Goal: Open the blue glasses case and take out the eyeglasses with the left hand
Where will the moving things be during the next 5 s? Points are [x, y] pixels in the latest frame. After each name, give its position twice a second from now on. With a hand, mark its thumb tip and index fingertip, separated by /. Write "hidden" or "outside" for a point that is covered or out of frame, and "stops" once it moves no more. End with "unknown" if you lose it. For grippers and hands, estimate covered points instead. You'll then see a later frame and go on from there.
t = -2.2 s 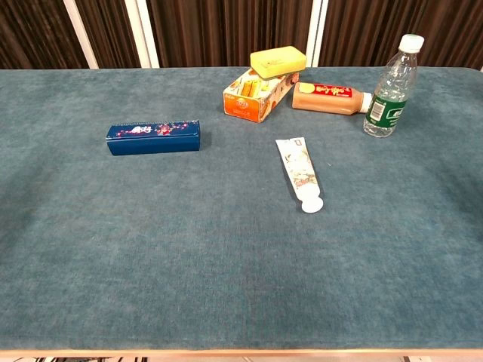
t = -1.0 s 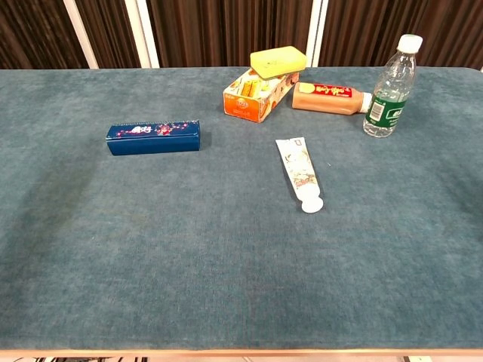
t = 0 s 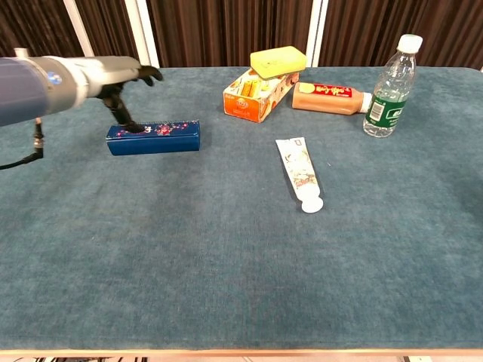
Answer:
blue glasses case: [154, 137] [154, 137] [145, 141] [108, 158] [69, 174] [69, 174] [69, 174] [70, 174] stops
left robot hand: [143, 129]/[162, 79] [178, 128]/[201, 103] [186, 145]/[213, 127] [138, 164]/[171, 144] [76, 174]/[114, 136] [50, 170]/[88, 104] [25, 176]/[65, 111] [28, 178]/[65, 121] [32, 180]/[69, 125] [35, 179]/[71, 128] [40, 173]/[72, 131]

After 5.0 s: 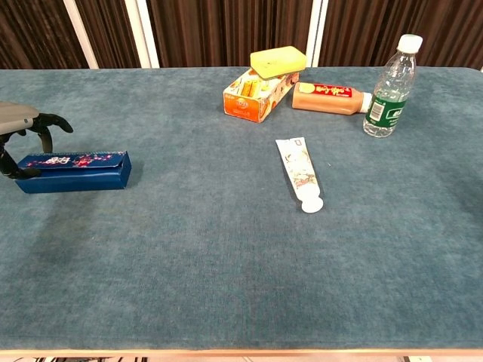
blue glasses case: [73, 172] [73, 168] [74, 163] [75, 159] [78, 157] [78, 158] [74, 161] [63, 176] [61, 201] [72, 216] [72, 216]
wire-frame eyeglasses: hidden hidden hidden hidden hidden hidden hidden hidden [81, 190] [93, 192] [93, 192]
left robot hand: [40, 173]/[72, 131] [43, 165]/[71, 124] [49, 154]/[71, 114] [53, 140]/[70, 96] [31, 137]/[52, 91] [1, 164]/[34, 119] [2, 200]/[34, 159] [5, 227]/[38, 190] [38, 243]/[75, 210] [84, 219]/[116, 188] [77, 171]/[111, 134]

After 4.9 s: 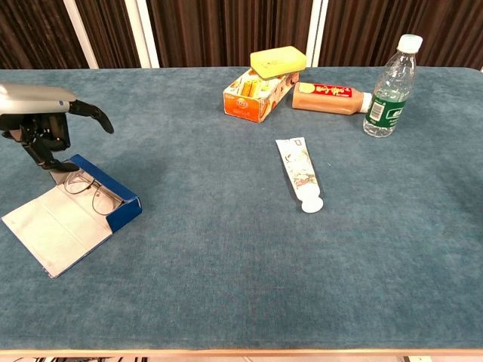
wire-frame eyeglasses: [93, 192] [92, 192] [88, 192] [83, 195] stops
left robot hand: [78, 168]/[112, 132] [67, 181]/[101, 145] [32, 198]/[64, 166] [8, 210]/[43, 178] [12, 206]/[42, 178] [46, 178]/[58, 163] [67, 183]/[76, 169] [73, 186]/[81, 173] [76, 186]/[83, 175] stops

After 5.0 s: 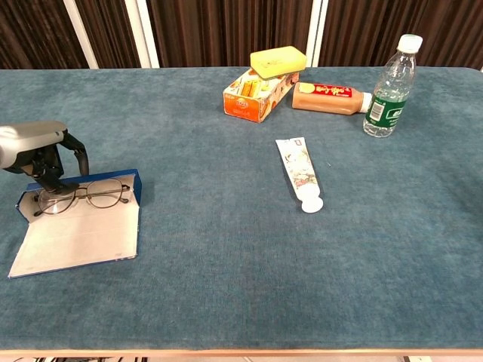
blue glasses case: [78, 223] [77, 207] [67, 191] [54, 193] [50, 193] [45, 199] [38, 194] [34, 192] stops
wire-frame eyeglasses: [82, 197] [82, 181] [70, 170] [54, 188] [48, 196] [42, 201] [34, 198] [25, 210] [17, 227] stops
left robot hand: [79, 186]/[85, 176] [79, 170]/[85, 161] [68, 156]/[76, 146] [56, 158]/[65, 148] [51, 158]/[61, 148] [46, 160]/[57, 151] [38, 156]/[49, 146] [34, 154]/[44, 144] [28, 152]/[40, 136] [22, 160]/[36, 131] [18, 182]/[29, 156]

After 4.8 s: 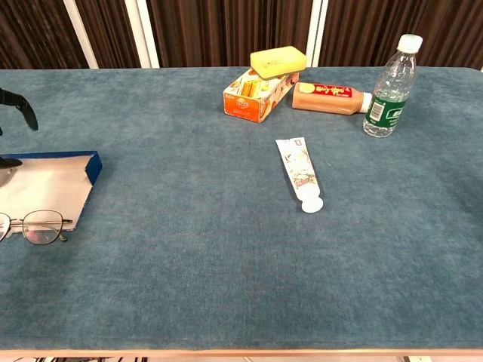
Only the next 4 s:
wire-frame eyeglasses: [17, 228] [17, 228] [17, 228] [17, 228] [17, 228] [28, 219] [74, 193] [136, 187] [165, 189]
left robot hand: [21, 162]/[35, 129] [13, 213]/[20, 196] [13, 221]/[17, 207] [16, 223]/[18, 213] [19, 223]/[20, 217] [31, 213]/[32, 210] [77, 189]/[79, 184] [132, 189]/[139, 174] [121, 174]/[135, 141]

